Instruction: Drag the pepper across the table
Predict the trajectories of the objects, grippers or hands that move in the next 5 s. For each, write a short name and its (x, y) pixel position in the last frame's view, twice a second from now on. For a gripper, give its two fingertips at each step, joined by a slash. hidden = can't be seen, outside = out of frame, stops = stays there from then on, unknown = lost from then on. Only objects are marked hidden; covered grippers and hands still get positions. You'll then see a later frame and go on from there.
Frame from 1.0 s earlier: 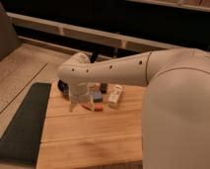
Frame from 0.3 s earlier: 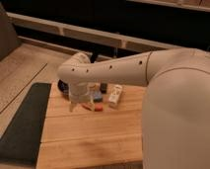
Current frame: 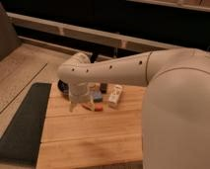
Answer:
robot's right gripper: (73, 111)/(94, 109) (73, 111)/(94, 109) (76, 107)/(96, 105) (81, 95)/(100, 92) (82, 94)/(101, 91) (92, 100)/(110, 98) (90, 101)/(108, 100) (93, 102)/(110, 101) (89, 104)/(105, 101) (84, 111)/(98, 104) (87, 118)/(98, 108)

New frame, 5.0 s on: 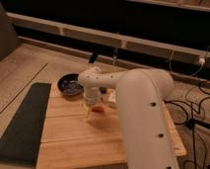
red chili pepper: (93, 108) (91, 108) (88, 107) (81, 107) (70, 108) (57, 110) (39, 108) (23, 106) (20, 106) stops
robot's right gripper: (87, 118)/(98, 108) (88, 119)/(96, 111) (91, 111)/(92, 110) (86, 112)/(87, 112) (74, 112)/(75, 111) (59, 115)/(60, 114) (43, 111)/(44, 110) (26, 111)/(27, 110) (26, 112)/(28, 109) (22, 118)/(32, 103) (21, 118)/(32, 102)

